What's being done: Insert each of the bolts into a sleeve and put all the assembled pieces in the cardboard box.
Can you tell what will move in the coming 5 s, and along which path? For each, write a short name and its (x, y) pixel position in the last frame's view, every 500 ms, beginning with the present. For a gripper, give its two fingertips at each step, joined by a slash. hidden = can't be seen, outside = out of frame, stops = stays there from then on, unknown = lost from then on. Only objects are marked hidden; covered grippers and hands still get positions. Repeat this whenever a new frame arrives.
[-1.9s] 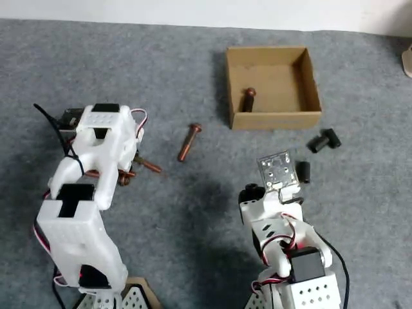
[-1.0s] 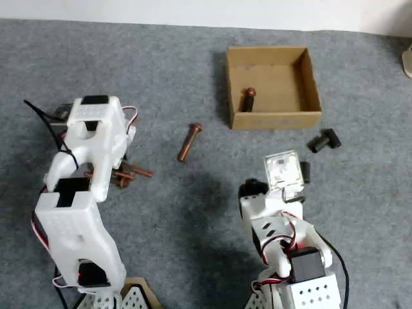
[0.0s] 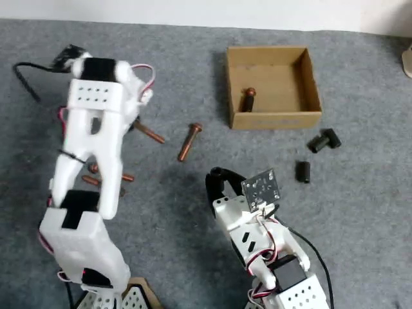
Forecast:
copper bolt: (145, 129) (174, 117) (185, 91) (199, 101) (203, 119) (207, 132) (211, 145) (213, 157) (223, 160) (245, 156) (253, 158)
black sleeve: (218, 176) (218, 176) (216, 163) (215, 164) (215, 165) hidden hidden hidden hidden (244, 164) (252, 166)
left gripper: (131, 127)/(136, 120) (166, 108)/(174, 104) (181, 80)/(191, 80) (196, 92)/(208, 92) (200, 112)/(213, 112) (203, 126)/(216, 127) (206, 140)/(220, 142) (207, 151)/(226, 155) (194, 154)/(230, 163) (163, 155)/(217, 165) (125, 165)/(184, 168)
right gripper: (210, 175)/(223, 169) (210, 174)/(223, 169) (207, 159)/(221, 153) (206, 160)/(221, 154) (207, 161)/(222, 155) (207, 162)/(222, 156) (208, 162)/(223, 157) (208, 163)/(224, 158) (217, 161)/(233, 156) (236, 157)/(253, 153) (244, 159)/(261, 157)

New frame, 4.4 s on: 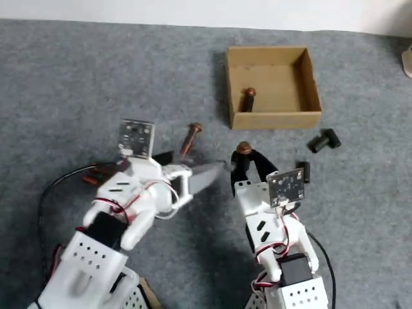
copper bolt: (243, 154) (252, 164) (257, 136) (259, 92) (266, 79) (267, 89) (268, 99) stops
black sleeve: (243, 162) (251, 173) (257, 142) (259, 97) hidden hidden (267, 105) stops
left gripper: (173, 153)/(225, 164) (124, 165)/(185, 169) (131, 168)/(179, 162) (132, 168)/(180, 167) (133, 168)/(180, 167) (133, 168)/(180, 167) (133, 168)/(180, 167) (133, 168)/(180, 167) (137, 171)/(184, 171) stops
right gripper: (234, 154)/(252, 151) (243, 165)/(259, 162) (248, 136)/(266, 135) (252, 95)/(267, 93) (259, 84)/(274, 84) (273, 85)/(290, 86) (288, 87)/(306, 88) (314, 110)/(333, 115) (330, 126)/(347, 133) (329, 132)/(347, 133) (324, 135)/(343, 131)

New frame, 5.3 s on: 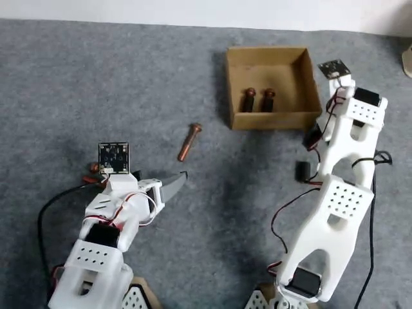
copper bolt: (189, 142) (189, 142) (189, 142) (189, 142) (189, 142) (189, 142) (189, 142) (189, 142) hidden (171, 136) (168, 139)
left gripper: (140, 171)/(187, 173) (140, 171)/(187, 173) (141, 177)/(190, 180) (149, 183)/(198, 187) (162, 163)/(205, 177) (168, 149)/(207, 166) (172, 140)/(207, 155) (174, 134)/(205, 147) (170, 129)/(183, 136) (167, 134)/(175, 142) (160, 138)/(168, 146)
right gripper: (320, 135)/(339, 130) (323, 137)/(337, 132) (325, 128)/(338, 128) (329, 118)/(343, 120) (335, 108)/(350, 110) (326, 113)/(341, 114) (313, 121)/(328, 122) (307, 135)/(324, 135) (307, 175)/(325, 173) (298, 206)/(316, 203) (294, 216)/(312, 213)

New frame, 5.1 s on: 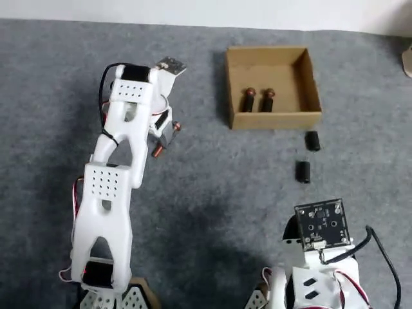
copper bolt: (167, 139) (169, 138) hidden hidden (138, 120) (141, 110) (159, 103) (198, 108) (207, 98) (222, 113) (221, 129)
black sleeve: hidden hidden hidden hidden (286, 203) (249, 183) (230, 169) (226, 156) (226, 159) (227, 162) (227, 162)
left gripper: (159, 139)/(167, 147) (165, 138)/(176, 145) (164, 135)/(171, 142) (143, 123)/(151, 128) (134, 116)/(144, 118) (137, 106)/(147, 108) (154, 102)/(165, 102) (194, 104)/(204, 106) (205, 97)/(216, 98) (220, 108)/(234, 109) (217, 126)/(229, 128)
right gripper: (294, 217)/(312, 214) (294, 217)/(312, 214) (294, 217)/(312, 214) (294, 217)/(312, 214) (279, 201)/(299, 198) (239, 178)/(257, 172) (221, 164)/(237, 158) (217, 150)/(232, 144) (217, 152)/(232, 147) (218, 154)/(233, 150) (218, 156)/(233, 151)

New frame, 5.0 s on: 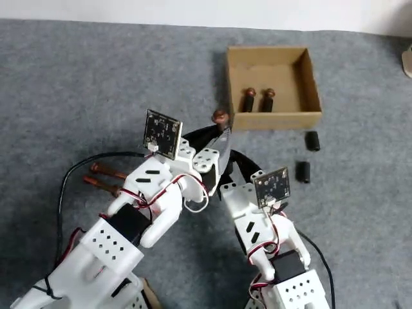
copper bolt: (221, 129) (222, 133) (223, 141) (226, 155) (247, 163) (263, 160) (272, 125) (283, 89) (282, 86) (282, 94) (283, 100)
black sleeve: (227, 162) (227, 163) (227, 163) (228, 164) (246, 170) (262, 166) (272, 129) hidden hidden hidden (282, 105)
left gripper: (217, 126)/(229, 128) (218, 130)/(230, 133) (214, 137)/(231, 141) (194, 148)/(236, 159) (171, 152)/(225, 160) (167, 152)/(219, 158) (167, 154)/(219, 160) stops
right gripper: (218, 156)/(233, 151) (218, 156)/(233, 151) (218, 157)/(234, 152) (218, 157)/(235, 153) (238, 162)/(255, 160) (253, 160)/(271, 159) (264, 124)/(281, 123) (276, 94)/(291, 93) (275, 91)/(290, 91) (279, 93)/(296, 93) (289, 101)/(309, 102)

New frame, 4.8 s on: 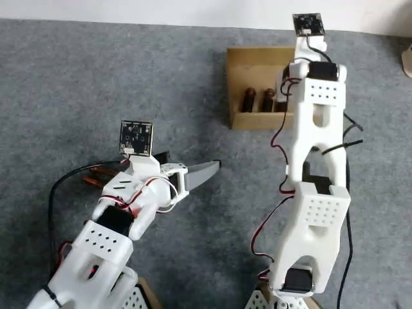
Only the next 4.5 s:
black sleeve: (312, 141) (312, 141) (312, 141) (312, 141) (305, 137) (300, 134) stops
left gripper: (168, 153)/(220, 162) (168, 153)/(220, 162) (168, 153)/(220, 162) (168, 153)/(220, 162) (134, 166)/(178, 162) (104, 178)/(141, 163) (96, 180)/(120, 165) (91, 182)/(104, 166) (92, 181)/(98, 163) (92, 178)/(98, 160)
right gripper: (282, 94)/(302, 94) (299, 113)/(318, 115) (308, 129)/(327, 132) (304, 141)/(323, 144) (297, 136)/(314, 138) (292, 132)/(307, 133) stops

